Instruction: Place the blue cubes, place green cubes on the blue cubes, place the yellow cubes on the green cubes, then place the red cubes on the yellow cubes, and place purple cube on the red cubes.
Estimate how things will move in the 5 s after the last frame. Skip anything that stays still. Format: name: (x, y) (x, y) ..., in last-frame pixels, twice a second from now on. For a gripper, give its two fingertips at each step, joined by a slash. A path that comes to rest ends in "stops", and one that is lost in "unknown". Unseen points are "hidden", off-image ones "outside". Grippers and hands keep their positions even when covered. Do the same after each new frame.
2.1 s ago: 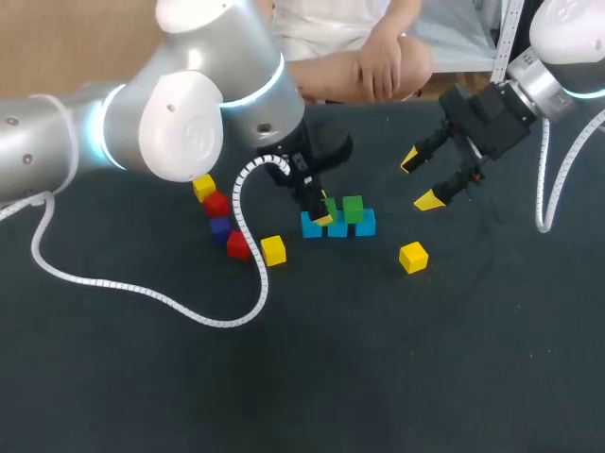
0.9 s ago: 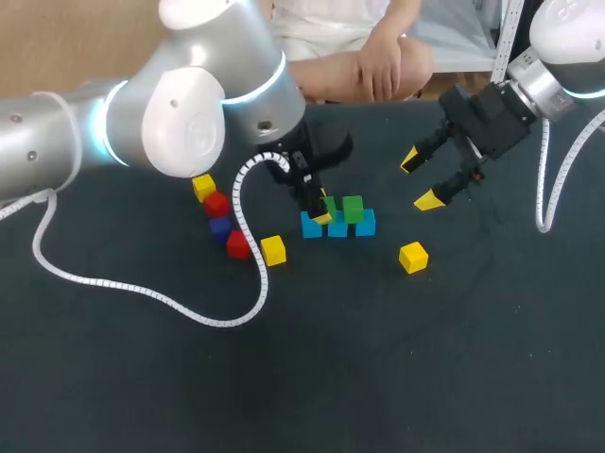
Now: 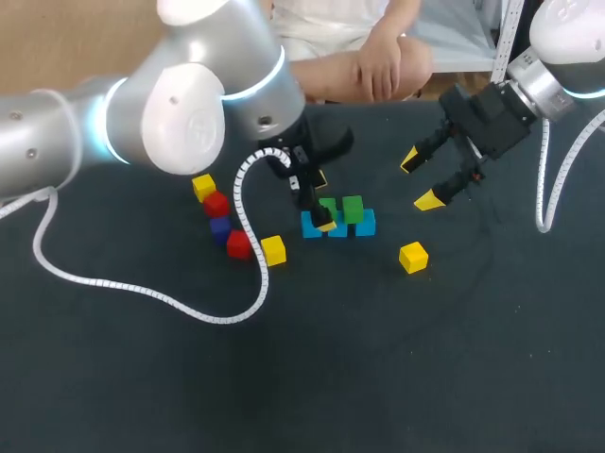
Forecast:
robot's left gripper: (321, 186)/(329, 226) (307, 184)/(317, 226) (296, 184)/(306, 229) (295, 180)/(304, 228) (286, 180)/(296, 230) (283, 192)/(291, 243) (282, 205)/(292, 256) (265, 225)/(272, 277) (275, 215)/(282, 265) (270, 225)/(280, 273) (274, 238)/(285, 282)

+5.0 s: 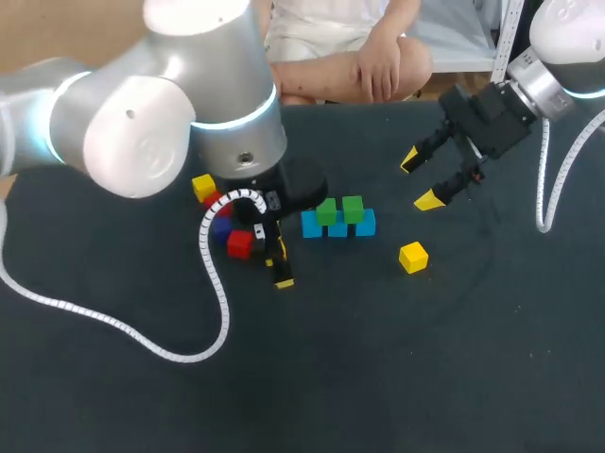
yellow cube: (273, 251) (273, 251) (273, 251) (273, 251) (273, 251) (273, 251) (273, 251) (274, 253) (275, 253) (276, 242) (283, 220)
robot's left gripper: (274, 238)/(285, 282) (271, 230)/(282, 272) (261, 233)/(274, 274) (259, 230)/(273, 272) (265, 229)/(278, 269) (268, 232)/(281, 271) (265, 232)/(278, 271) (269, 243)/(275, 263) (270, 247)/(274, 260) (272, 234)/(276, 248) (281, 209)/(284, 224)

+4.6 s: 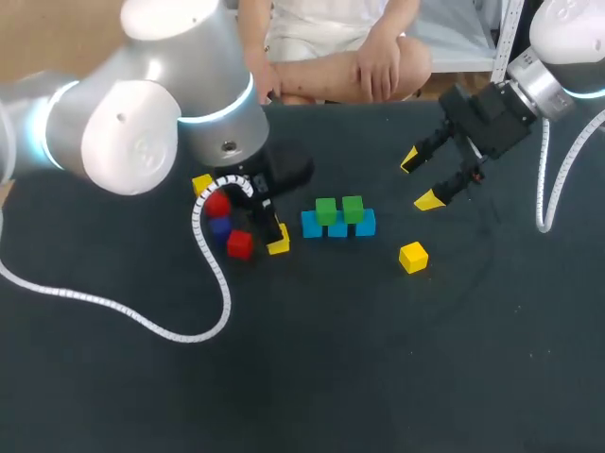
yellow cube: (277, 239) (285, 216) (297, 197) (316, 194) (328, 196) (330, 195) (330, 196) (334, 196) (343, 198) (346, 199) (348, 199)
robot's left gripper: (273, 230)/(277, 244) (282, 206)/(285, 221) (292, 185)/(294, 201) (316, 182)/(318, 198) (326, 185)/(327, 201) (329, 184)/(330, 199) (329, 183)/(330, 199) (329, 184)/(331, 200) (342, 189)/(345, 204) stops

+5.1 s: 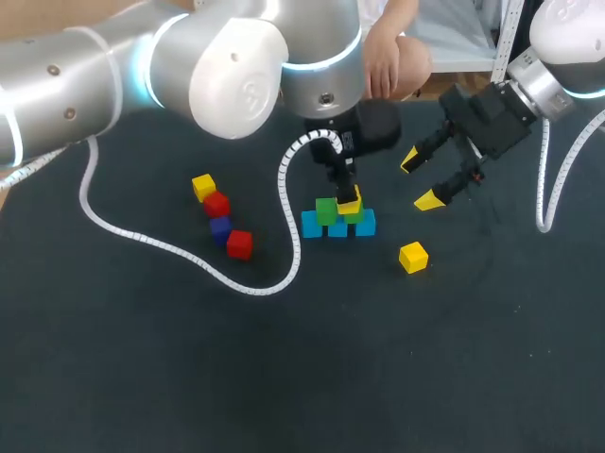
robot's left gripper: (346, 189)/(349, 203) (341, 190)/(344, 206) (339, 188)/(342, 203) (340, 186)/(342, 201) (340, 186)/(343, 201) (339, 187)/(341, 202) (338, 185)/(340, 199) (338, 185)/(340, 199) (338, 185)/(340, 199) (338, 185)/(341, 199) (336, 168)/(344, 210)

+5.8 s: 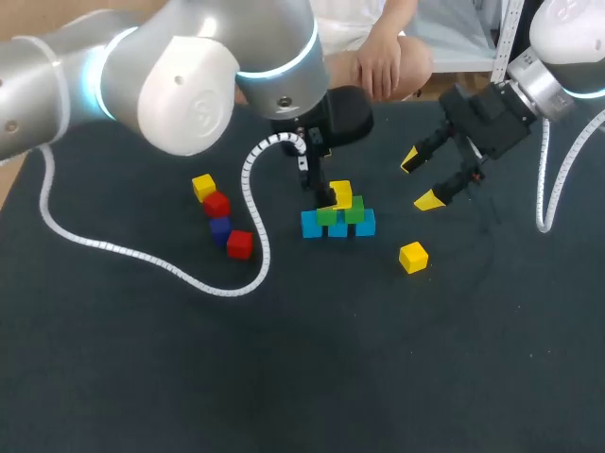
robot's left gripper: (325, 155)/(331, 203) (308, 152)/(312, 202) (295, 154)/(300, 205) (283, 164)/(285, 214) (271, 163)/(273, 214) (267, 159)/(269, 209) (269, 151)/(271, 200) (271, 151)/(274, 197) stops
robot's right gripper: (418, 205)/(406, 170) (418, 205)/(406, 170) (418, 205)/(406, 170) (418, 205)/(406, 170) (418, 205)/(406, 170) (418, 205)/(406, 170) (418, 205)/(406, 170) (418, 205)/(406, 170) (418, 205)/(406, 170) (418, 210)/(405, 175) (434, 225)/(419, 190)

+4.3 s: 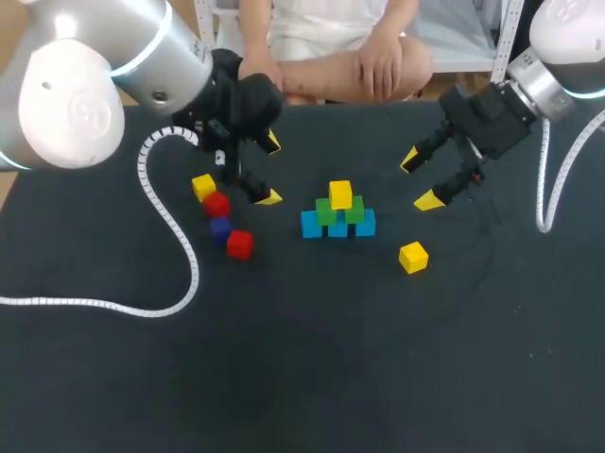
robot's right gripper: (418, 206)/(406, 171) (426, 217)/(412, 182) (443, 237)/(425, 201) (441, 264)/(421, 226) (440, 273)/(416, 233) (429, 275)/(405, 234) (434, 269)/(412, 230) (431, 270)/(409, 231) (424, 269)/(402, 230) (424, 267)/(403, 230) (422, 260)/(408, 236)

